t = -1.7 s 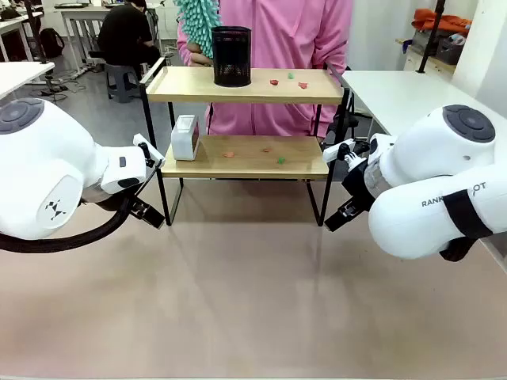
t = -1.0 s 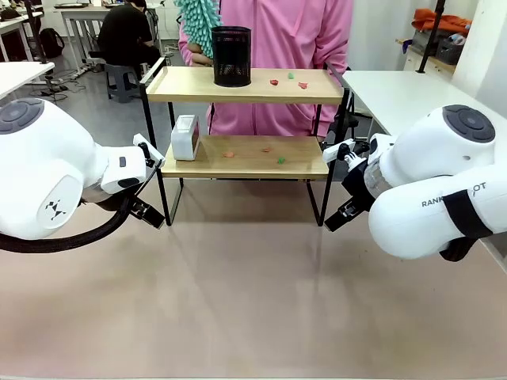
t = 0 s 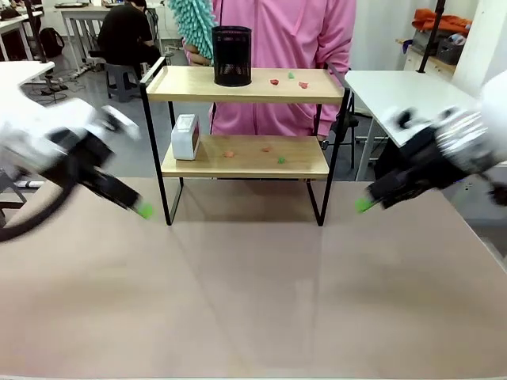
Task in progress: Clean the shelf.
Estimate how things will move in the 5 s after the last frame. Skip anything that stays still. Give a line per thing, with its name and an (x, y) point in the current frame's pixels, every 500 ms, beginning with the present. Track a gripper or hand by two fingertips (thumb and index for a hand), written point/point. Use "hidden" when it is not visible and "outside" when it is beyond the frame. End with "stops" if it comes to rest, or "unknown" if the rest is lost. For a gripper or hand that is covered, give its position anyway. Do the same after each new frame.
turquoise microfiber duster: (193, 21) (166, 30) (139, 40) (113, 49) (110, 63) (107, 77) stops
hand on the left: (199, 45)/(208, 54) (185, 44)/(190, 54) (172, 42)/(171, 54) (158, 41)/(152, 54) (148, 46)/(144, 59) (138, 50)/(135, 63) stops
robot's left gripper: (139, 206)/(122, 200) outside outside outside outside outside outside/(4, 114) outside/(1, 113) (41, 53)/(58, 103) (55, 59)/(73, 109) (62, 63)/(78, 112)
robot's right gripper: (394, 201)/(371, 197) outside outside outside stops

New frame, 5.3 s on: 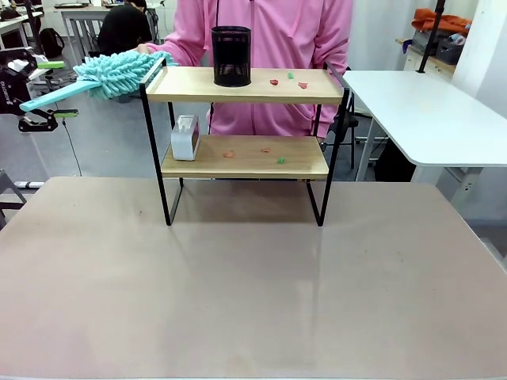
turquoise microfiber duster: (107, 78) (107, 78) (103, 78) (86, 67) (41, 43) (48, 127) (52, 137) (52, 137) (52, 137) (52, 137) (63, 147)
white tape dispenser: (185, 138) (185, 138) (185, 138) (185, 138) (185, 138) (185, 138) (185, 138) (187, 136) (218, 76) (247, 16) (241, 15)
hand on the left: (138, 51)/(135, 65) (137, 51)/(134, 65) (132, 63)/(134, 82) (120, 108)/(139, 142) outside outside outside (201, 120)/(177, 122) (220, 75)/(217, 78) (238, 30)/(256, 33) (233, 29)/(256, 31)
robot's left gripper: (77, 87)/(79, 95) (76, 83)/(82, 101) (79, 90)/(81, 96) (44, 65)/(46, 71) outside outside outside outside outside outside outside

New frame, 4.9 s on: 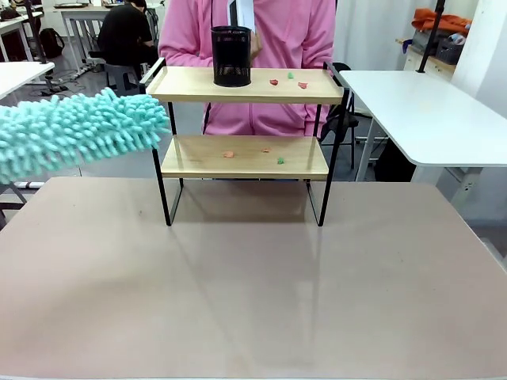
turquoise microfiber duster: (55, 138) (95, 183) (123, 171) (120, 181) (147, 150) (154, 148) (166, 151) (173, 154) (193, 158) (211, 166) (220, 172)
white tape dispenser: (241, 15) (241, 16) (253, 22) (273, 17) (283, 15) stops
orange paper scrap: (228, 154) (228, 154) (228, 154) (228, 154) (228, 154) (228, 154) (228, 154) (228, 154) (236, 156) (259, 165) (272, 178)
hand on the left: (233, 28)/(256, 31) (233, 29)/(257, 31) (245, 31)/(268, 30) (265, 22)/(287, 26) (277, 18)/(298, 24) stops
robot's left gripper: outside outside (49, 201)/(48, 203) (53, 207)/(52, 210) (109, 176)/(106, 178) (127, 176)/(123, 178) (146, 180)/(142, 181) (156, 183)/(152, 184) (175, 190)/(171, 191) (189, 197)/(185, 198) (192, 202)/(188, 202)

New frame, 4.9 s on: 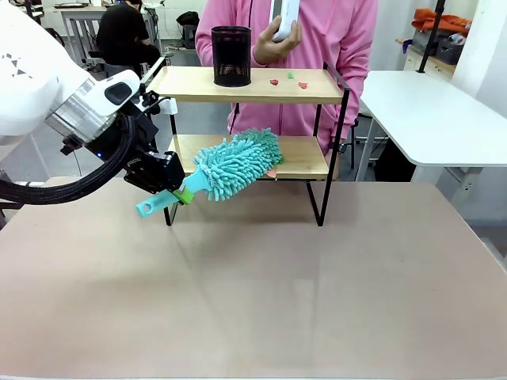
turquoise microfiber duster: (219, 169) (222, 181) (224, 192) (168, 167) (97, 134) (26, 100) (13, 92) (14, 91) (16, 90) (16, 89) (10, 46)
white tape dispenser: (284, 14) (284, 15) (284, 15) (283, 15) (282, 15) (280, 15) (256, 47) (227, 87) (198, 127) (193, 135) (193, 135)
black mesh pen holder: (231, 56) (231, 56) (231, 56) (231, 56) (231, 56) (231, 56) (231, 56) (231, 56) (231, 56) (243, 26) (242, 13)
orange paper scrap: (271, 173) (276, 198) (280, 222) (281, 227) stops
green paper scrap: (281, 161) (306, 205) (331, 249) (336, 257) stops
hand on the left: (279, 17)/(299, 22) (279, 17)/(299, 23) (280, 18)/(299, 24) (278, 19)/(298, 24) (276, 19)/(296, 25) (274, 20)/(294, 25) (270, 25)/(272, 21) (265, 31)/(245, 15) (261, 38)/(218, 10) (262, 22)/(233, 14) (258, 13)/(239, 11)
robot's left gripper: (192, 202)/(188, 202) (191, 213)/(188, 214) (169, 219)/(168, 220) (138, 212)/(137, 213) outside outside outside outside outside outside outside

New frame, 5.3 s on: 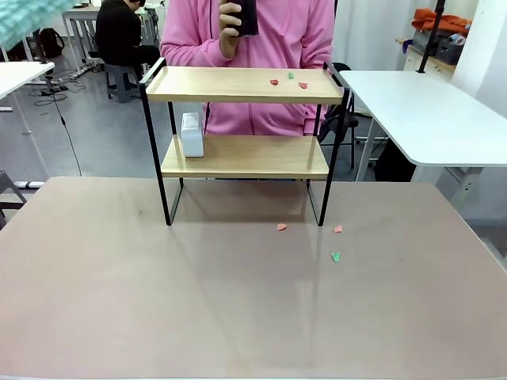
turquoise microfiber duster: (6, 13) (77, 21) (123, 35) (163, 51) (200, 64) (224, 68) (241, 75) (235, 84) (220, 84) (202, 72) (123, 41)
black mesh pen holder: (239, 8) (240, 12) (254, 12) (271, 12) (286, 11) (290, 13) stops
red paper scrap: (274, 82) (274, 82) (274, 82) (274, 82) (274, 82) (276, 83) (289, 89) (294, 138) (292, 167) stops
green paper scrap: (291, 76) (291, 76) (291, 76) (291, 76) (291, 76) (291, 76) (305, 81) (307, 161) (300, 234) (299, 249) (299, 249)
red paper scrap: (303, 85) (303, 85) (303, 85) (303, 85) (303, 85) (303, 85) (308, 89) hidden (312, 231) stops
hand on the left: (255, 9)/(241, 8) (256, 11)/(237, 2) (269, 11)/(251, 1) (285, 10)/(269, 0) (299, 10)/(284, 0) stops
robot's left gripper: outside (68, 52)/(67, 57) (83, 50)/(80, 55) (169, 74)/(165, 78) (187, 86)/(183, 89) (207, 88)/(202, 91) (213, 96)/(209, 99) (186, 102)/(184, 105) (143, 98)/(143, 102) (131, 87)/(132, 91) (22, 61)/(27, 66)

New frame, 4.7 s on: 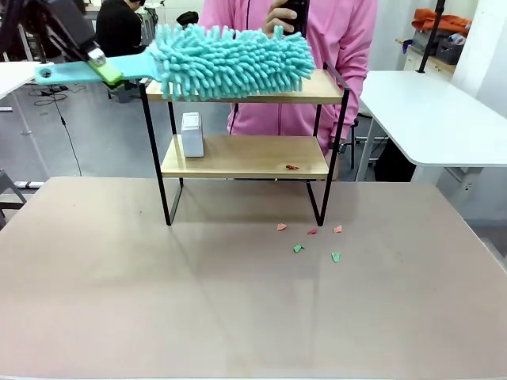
turquoise microfiber duster: (194, 66) (75, 25) (48, 79) (20, 133) (20, 134) (21, 129) (26, 62) (61, 118) (108, 193) (151, 211) (177, 223)
black mesh pen holder: (290, 13) (290, 14) (269, 25) (249, 36) (247, 54) stops
hand on the left: (302, 11)/(288, 0) (302, 12)/(288, 1) (286, 23)/(257, 7) (269, 35)/(226, 13) (262, 46)/(232, 21) (252, 33)/(239, 17) outside outside outside outside outside
hand on the right: (326, 173)/(332, 182) (325, 173)/(331, 182) (323, 171)/(329, 182) (322, 170)/(326, 181) (319, 168)/(323, 179) (317, 167)/(321, 179) (318, 168)/(322, 179) (319, 169)/(324, 181) outside outside outside
robot's left gripper: (106, 79)/(108, 83) outside outside outside outside outside outside outside outside (13, 223)/(22, 226) (43, 223)/(51, 226)
robot's right gripper: outside outside outside outside outside outside outside (493, 110)/outside (491, 114)/outside (346, 182)/(346, 151) (299, 221)/(300, 198)

